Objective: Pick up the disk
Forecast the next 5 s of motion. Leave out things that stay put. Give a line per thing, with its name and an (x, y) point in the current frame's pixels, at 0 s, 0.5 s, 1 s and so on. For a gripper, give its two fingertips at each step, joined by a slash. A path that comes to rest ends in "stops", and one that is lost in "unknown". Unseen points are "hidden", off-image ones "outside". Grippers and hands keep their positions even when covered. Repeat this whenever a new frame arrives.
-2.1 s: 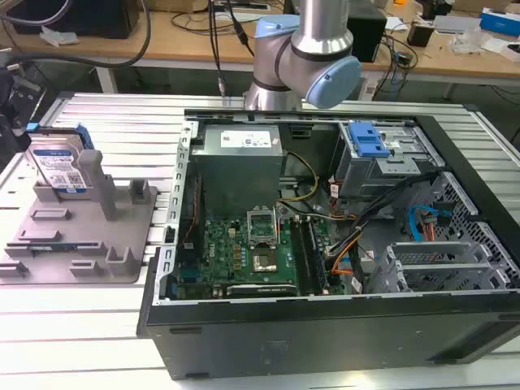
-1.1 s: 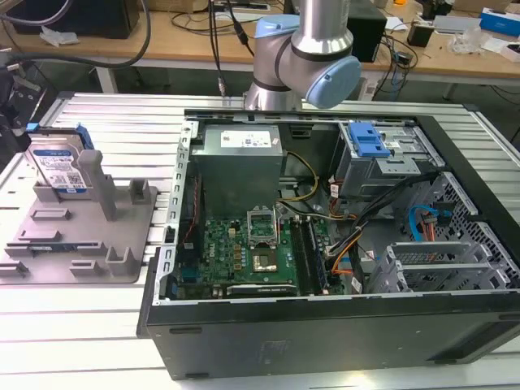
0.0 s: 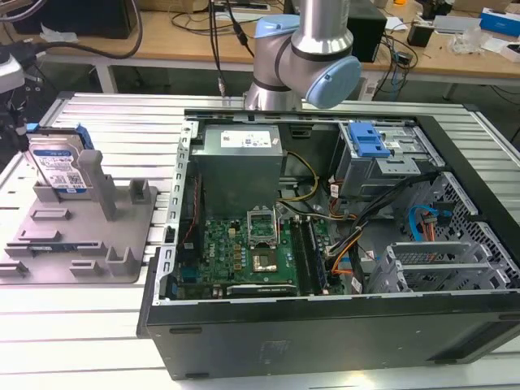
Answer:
robot gripper: (24, 150)/(21, 140) (33, 148)/(19, 145) (37, 146)/(16, 149) (37, 146)/(15, 152) (37, 145)/(13, 155) (36, 145)/(13, 157) (34, 145)/(12, 159) (33, 144)/(11, 161) (32, 144)/(10, 163) (32, 145)/(11, 164) (33, 141)/(13, 159)

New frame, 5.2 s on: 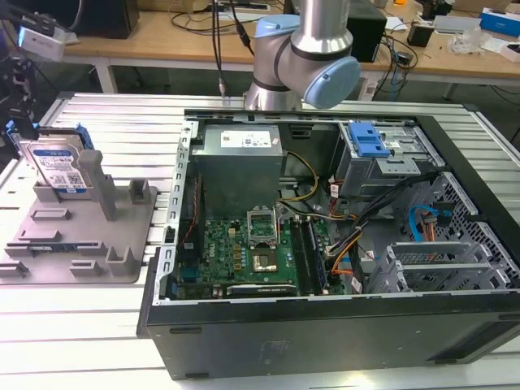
robot gripper: (34, 139)/(15, 157) (39, 132)/(22, 148) (41, 127)/(27, 142) (39, 124)/(26, 139) (38, 122)/(26, 136) (36, 121)/(25, 135) (34, 121)/(23, 136) (33, 122)/(22, 138) (33, 122)/(23, 139) (35, 124)/(25, 140) (37, 126)/(26, 143)

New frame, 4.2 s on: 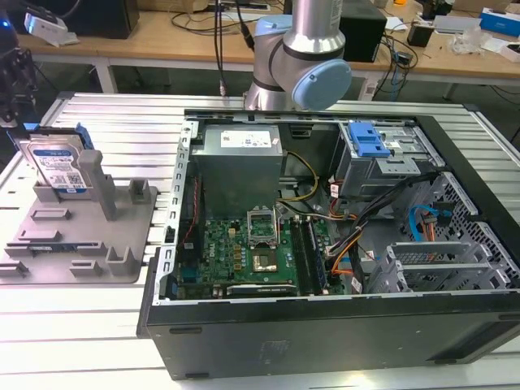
robot gripper: (33, 123)/(24, 139) (35, 125)/(25, 141) (37, 127)/(27, 144) (39, 130)/(29, 146) (40, 132)/(30, 149) (40, 133)/(31, 150) (41, 136)/(32, 153) (41, 136)/(32, 153) (41, 136)/(32, 153) stops

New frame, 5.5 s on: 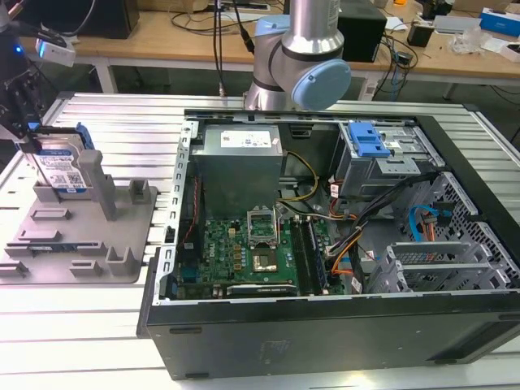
hard disk in blue caddy: (58, 162) (58, 162) (58, 161) (58, 161) (52, 145) (45, 130) (39, 114) (34, 101) (28, 88) (22, 75) (18, 65)
robot gripper: (39, 141)/(34, 152) (39, 141)/(34, 152) (39, 140)/(34, 152) (39, 140)/(34, 151) (31, 121)/(25, 133) (22, 102)/(16, 114) (14, 83)/(7, 96) outside outside outside outside

